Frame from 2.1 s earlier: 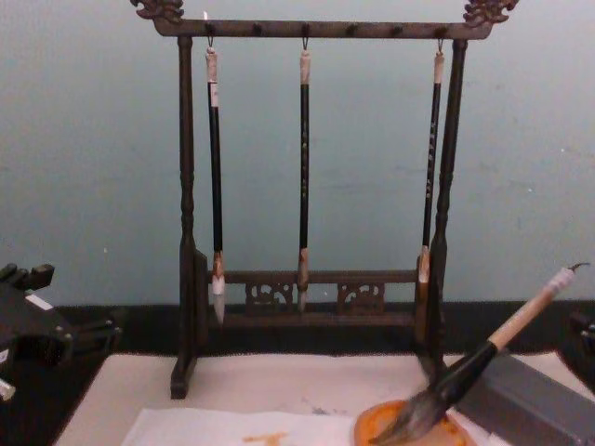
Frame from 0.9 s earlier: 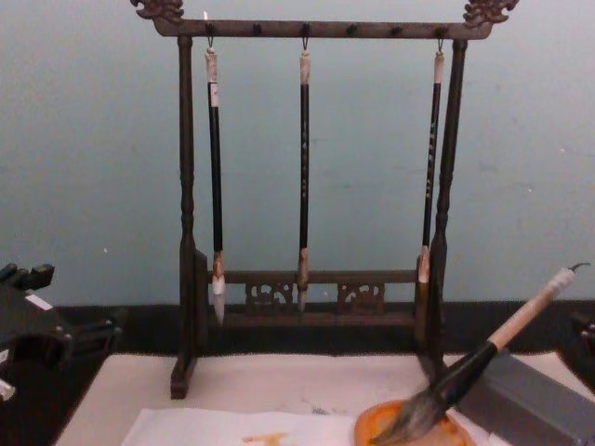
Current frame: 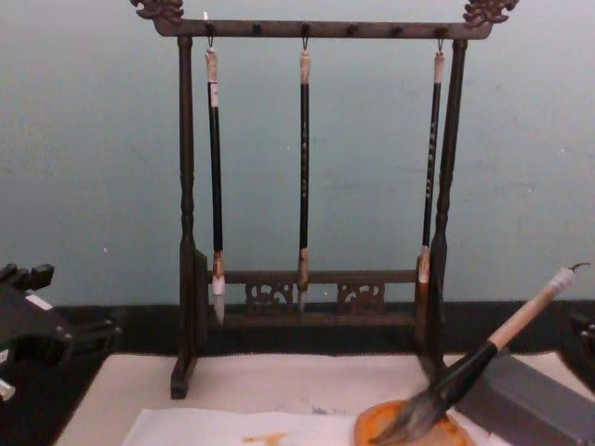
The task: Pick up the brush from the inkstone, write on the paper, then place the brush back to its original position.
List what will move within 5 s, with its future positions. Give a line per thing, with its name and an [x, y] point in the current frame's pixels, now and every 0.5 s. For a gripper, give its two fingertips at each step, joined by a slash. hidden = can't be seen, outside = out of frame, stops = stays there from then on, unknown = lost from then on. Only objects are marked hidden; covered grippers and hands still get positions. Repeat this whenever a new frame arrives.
large calligraphy brush: [470, 362] [470, 362] [470, 362] [470, 362] [470, 362] [470, 362] [470, 362] [470, 362] [470, 362] [470, 362] [467, 348]
right gripper: [586, 340]/[574, 321] [589, 296]/[593, 319] outside [552, 274]/[584, 330] [542, 273]/[575, 328] [525, 270]/[559, 326] [524, 275]/[552, 325] [532, 286]/[547, 312] [535, 290]/[545, 305] [535, 289]/[544, 302] [531, 268]/[541, 282]

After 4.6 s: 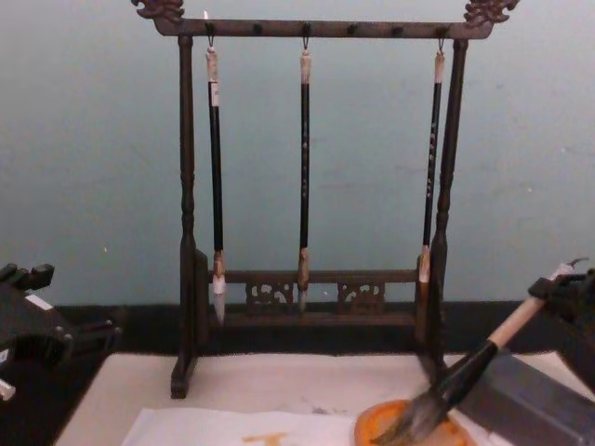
large calligraphy brush: [470, 361] [466, 345] [457, 330] [421, 318] [386, 307] [362, 326] [348, 348] [337, 359] [333, 370] [334, 379] [345, 377]
right gripper: [535, 288]/[544, 302] [530, 263]/[540, 277] [516, 236]/[527, 250] [467, 204]/[477, 213] [418, 172]/[428, 176] [380, 183]/[389, 187] [357, 205]/[368, 207] [343, 218]/[358, 218] [337, 230]/[353, 229] [337, 238]/[353, 236] [348, 235]/[363, 234]

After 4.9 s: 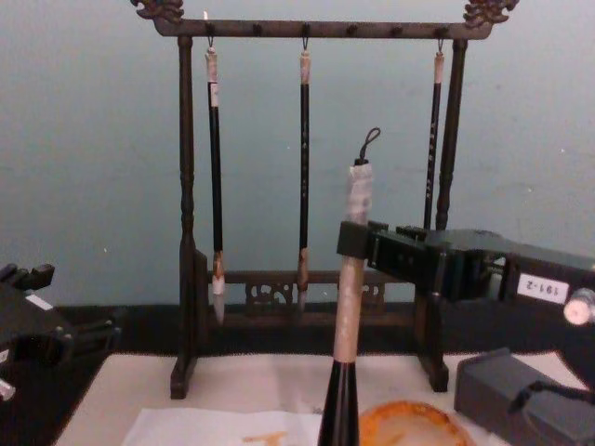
large calligraphy brush: [343, 381] [352, 364] [362, 346] [390, 308] [431, 257] [482, 256] [492, 295] [491, 340] [486, 359] [477, 359] [472, 360]
right gripper: [345, 239]/[361, 237] [359, 221]/[373, 221] [374, 203]/[385, 205] [423, 173]/[434, 181] [496, 135]/[507, 150] [560, 156]/[571, 176] [570, 206]/[581, 226] [567, 260]/[578, 277] [558, 285]/[569, 301] [545, 286]/[555, 301] [538, 287]/[548, 302]

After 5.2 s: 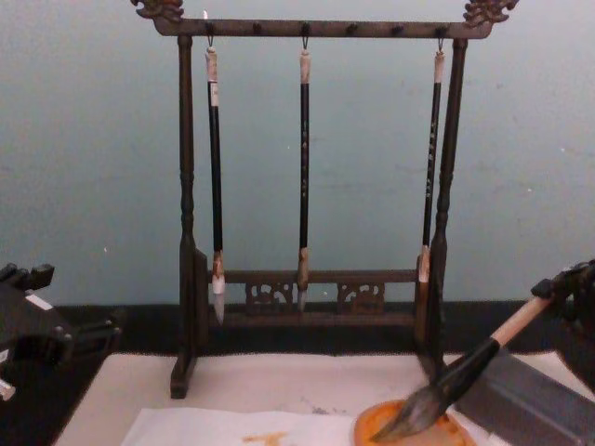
right gripper: [537, 289]/[547, 303] [536, 290]/[546, 304] [530, 278]/[554, 320] [530, 268]/[565, 329] [541, 264]/[578, 326] [545, 282]/[569, 320] [547, 306]/[554, 314] [549, 330]/[540, 308] stops

